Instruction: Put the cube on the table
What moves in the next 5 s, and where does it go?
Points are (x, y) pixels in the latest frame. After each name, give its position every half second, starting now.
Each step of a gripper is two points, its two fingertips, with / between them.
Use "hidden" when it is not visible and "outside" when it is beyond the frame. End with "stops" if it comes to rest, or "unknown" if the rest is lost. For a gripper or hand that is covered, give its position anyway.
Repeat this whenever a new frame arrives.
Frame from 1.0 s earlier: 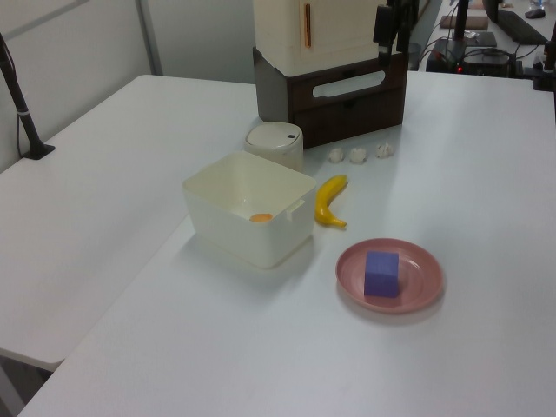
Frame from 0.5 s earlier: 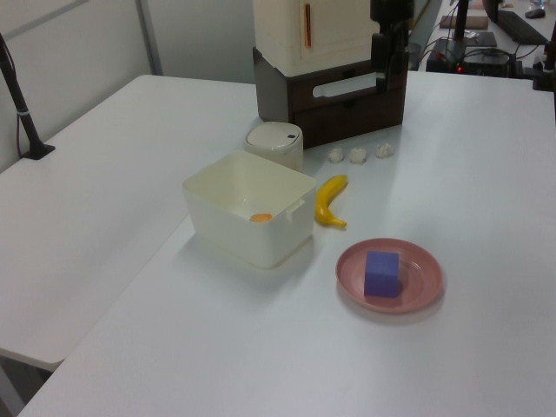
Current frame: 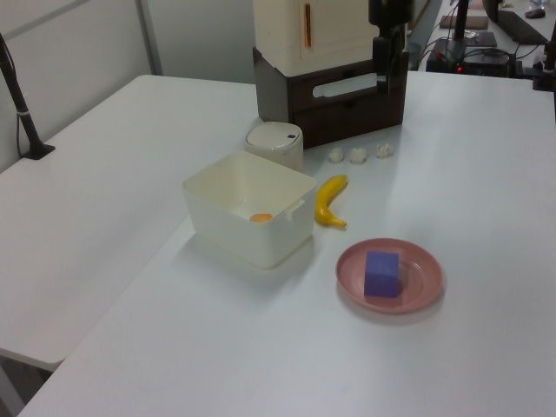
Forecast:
purple cube: (381, 275) (381, 275) (381, 275) (381, 275) (381, 275) (381, 275) (380, 265) (376, 243) (377, 199) (385, 190) (394, 186)
gripper: (394, 77)/(383, 93) (394, 76)/(383, 92) (395, 75)/(384, 91) (381, 112)/(374, 131) (375, 188)/(377, 213) (380, 240)/(385, 271) (374, 260)/(377, 292) (371, 250)/(372, 269) (373, 188)/(369, 203) (385, 186)/(381, 199) (391, 165)/(383, 184)

